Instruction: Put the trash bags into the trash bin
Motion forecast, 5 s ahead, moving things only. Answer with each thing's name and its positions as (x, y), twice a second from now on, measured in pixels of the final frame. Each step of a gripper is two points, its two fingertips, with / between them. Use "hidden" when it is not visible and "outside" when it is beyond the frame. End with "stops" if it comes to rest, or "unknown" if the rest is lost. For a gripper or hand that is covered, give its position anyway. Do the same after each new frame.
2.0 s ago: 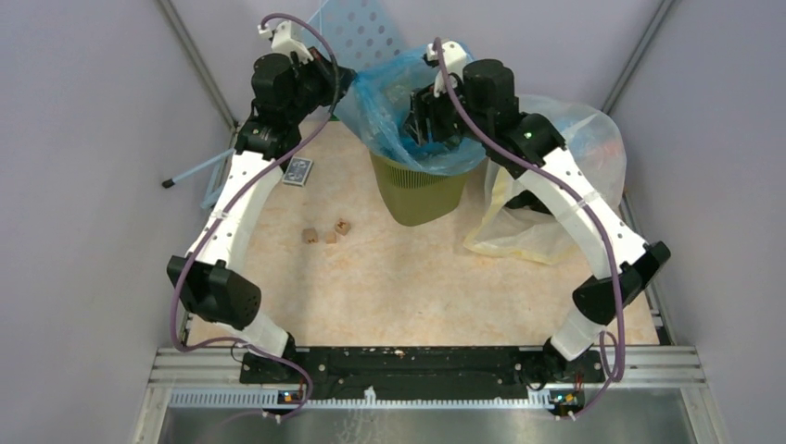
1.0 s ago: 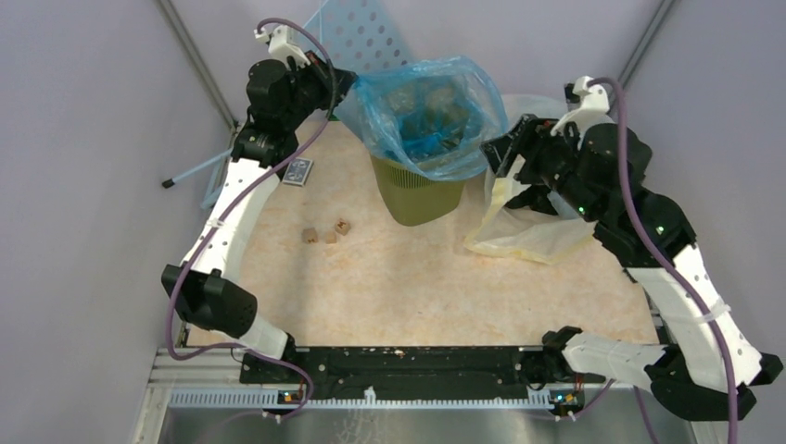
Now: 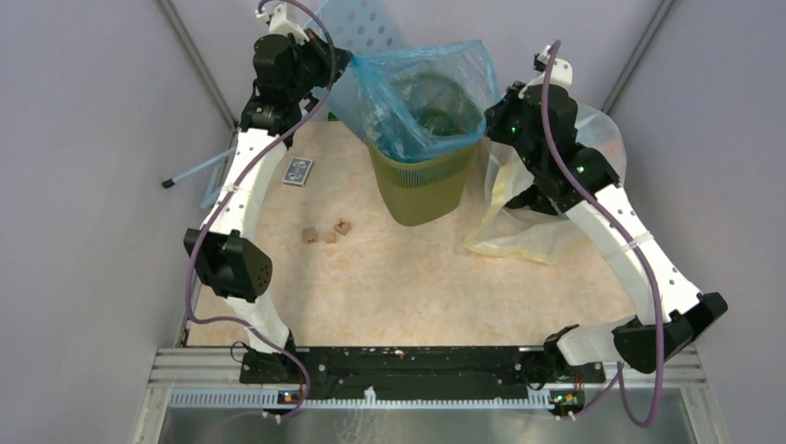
blue plastic trash bag: (421, 103) (417, 118) (414, 129) (414, 131) (415, 129) (422, 126) (426, 125) (424, 123) (411, 123) (401, 124) (402, 131)
robot's left gripper: (349, 53)/(349, 53) (344, 88)/(344, 88) (329, 100)/(329, 100) (339, 105)/(339, 105) (347, 79)/(347, 79) (357, 69)/(357, 69) (371, 60)/(371, 60) (368, 68)/(368, 68) (345, 86)/(345, 86) (353, 110)/(353, 110) (353, 108)/(355, 107)
robot's right gripper: (488, 111)/(488, 111) (484, 139)/(484, 139) (480, 168)/(480, 168) (472, 160)/(490, 162) (450, 144)/(473, 138) (415, 131)/(433, 120) (433, 118)/(434, 118) (393, 141)/(393, 141) (371, 175)/(371, 175) (393, 206)/(401, 199) (413, 179)/(435, 166)

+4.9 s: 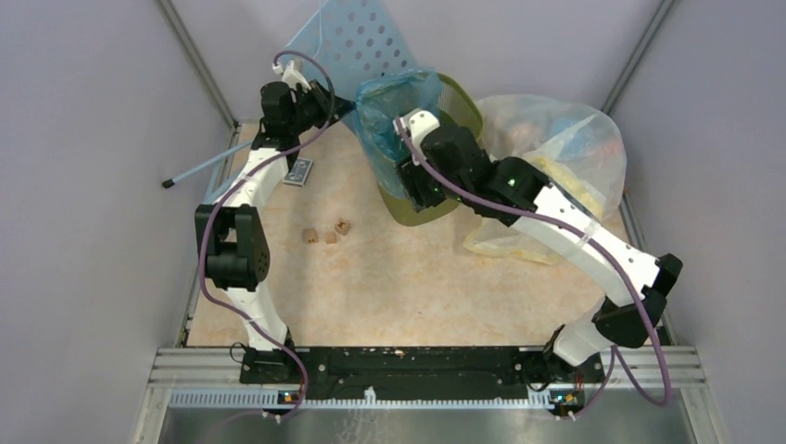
blue plastic trash bag: (402, 130) (404, 134) (407, 132) (411, 128) (419, 126) (421, 129) (424, 131) (428, 130) (431, 131) (414, 161) (403, 208)
olive green trash bin: (421, 150) (421, 150) (421, 150) (421, 150) (421, 150) (424, 148) (428, 146) (429, 146) (431, 146) (418, 172) (409, 214)
robot's left gripper: (353, 105)/(354, 104) (350, 111)/(352, 109) (354, 111)/(355, 111) (363, 117)/(364, 116) (365, 116)/(366, 116) (369, 115)/(369, 115) (373, 121)/(374, 120) (373, 119)/(374, 119) (377, 115)/(378, 115) (379, 128)/(380, 127) (362, 160)/(366, 159)
robot's right gripper: (407, 191)/(425, 179) (415, 136)/(443, 127) (430, 133)/(445, 129) (464, 138)/(464, 138) (489, 135)/(497, 134) (485, 146)/(494, 145) (488, 146)/(504, 145) (492, 117)/(521, 115) (478, 120)/(493, 118) (471, 156)/(477, 155) (446, 222)/(470, 216)

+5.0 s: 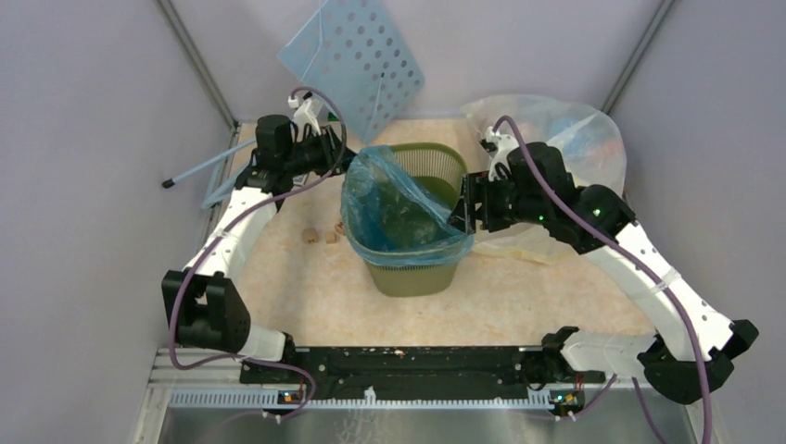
robot's left gripper: (360, 161)/(366, 160) (342, 167)/(361, 163) (325, 177)/(345, 174) (328, 193)/(347, 190) (342, 180)/(359, 179) (349, 176)/(363, 176) (352, 184)/(366, 183) (351, 182)/(369, 182) (342, 146)/(365, 147) (375, 124)/(393, 132) (378, 148)/(393, 160)
robot's right gripper: (448, 220)/(473, 215) (465, 191)/(482, 184) (431, 206)/(442, 197) (437, 195)/(437, 195) (467, 166)/(467, 166) (476, 152)/(476, 152) (474, 175)/(474, 175) (484, 165)/(496, 163) (460, 188)/(479, 181) (445, 200)/(465, 191) (459, 201)/(479, 193)

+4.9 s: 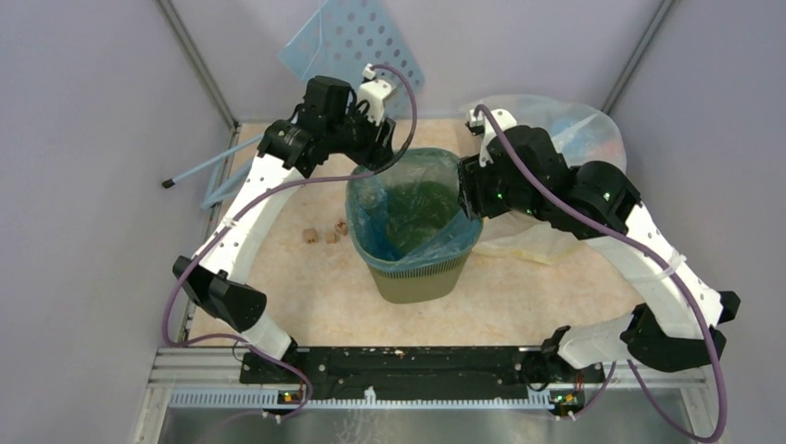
blue plastic trash bag: (414, 211) (424, 209) (431, 203) (425, 204) (419, 205) (423, 204) (425, 204) (421, 204) (421, 196) (425, 181) (423, 176)
olive green trash bin: (414, 224) (424, 222) (430, 216) (424, 217) (419, 218) (420, 218) (421, 218) (420, 218) (420, 213) (424, 198) (421, 194)
robot's left gripper: (377, 146)/(393, 158) (385, 158)/(387, 160) (383, 169)/(383, 169) (363, 175)/(363, 175) (362, 175)/(362, 175) (362, 175)/(362, 175) (363, 175)/(363, 175) (364, 175)/(364, 175) (361, 170)/(361, 170) (363, 160)/(363, 160) (360, 156)/(360, 156)
robot's right gripper: (460, 200)/(480, 191) (456, 199)/(476, 191) (457, 190)/(479, 182) (454, 182)/(475, 174) (469, 184)/(473, 182) (491, 181)/(492, 181) (498, 179)/(498, 179) (488, 213)/(492, 212) (493, 209)/(501, 209) (479, 214)/(486, 214) (474, 220)/(486, 216)

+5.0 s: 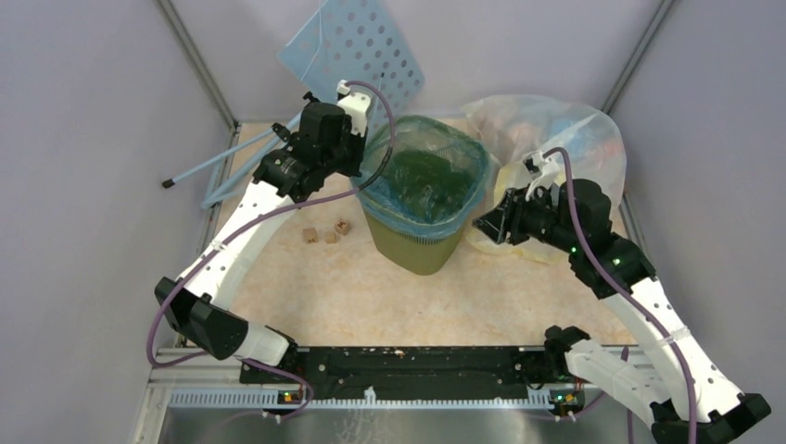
robot's left gripper: (360, 156)/(360, 156) (368, 142)/(370, 143) (378, 134)/(380, 136) (378, 134)/(381, 136) (378, 134)/(380, 135) (378, 133)/(381, 135) (368, 130)/(390, 141) (345, 122)/(375, 134) (328, 156)/(359, 167) (334, 181)/(362, 191) (345, 208)/(371, 213)
robot's right gripper: (475, 220)/(486, 216) (469, 237)/(482, 215) (464, 221)/(471, 205) (466, 213)/(472, 199) (464, 208)/(464, 208) (458, 231)/(458, 231) (468, 228)/(471, 220) (461, 215)/(464, 205) (462, 206)/(462, 206) (451, 238)/(451, 238) (451, 240)/(453, 236)

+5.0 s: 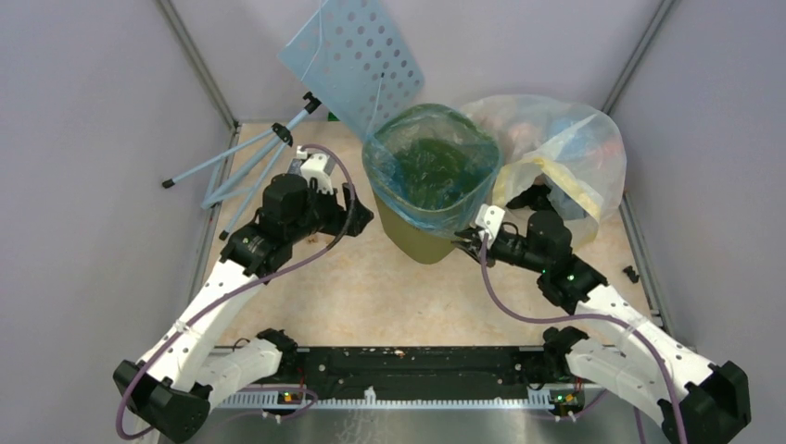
robot's left gripper: (345, 209)/(371, 213) (330, 202)/(350, 194) (350, 205)/(359, 192) (359, 204)/(365, 189) (366, 203)/(372, 189) (370, 196)/(376, 182) (369, 209)/(376, 199) (364, 212)/(373, 201) (370, 206)/(377, 195) (369, 216)/(377, 207) (356, 211)/(370, 200)
robot's right gripper: (451, 241)/(454, 234) (473, 234)/(497, 225) (473, 228)/(493, 237) (475, 225)/(494, 237) (478, 223)/(497, 235) (478, 224)/(498, 236) (479, 225)/(499, 237) (481, 209)/(494, 215) (476, 204)/(483, 208) (490, 179)/(496, 180) (442, 160)/(442, 160)

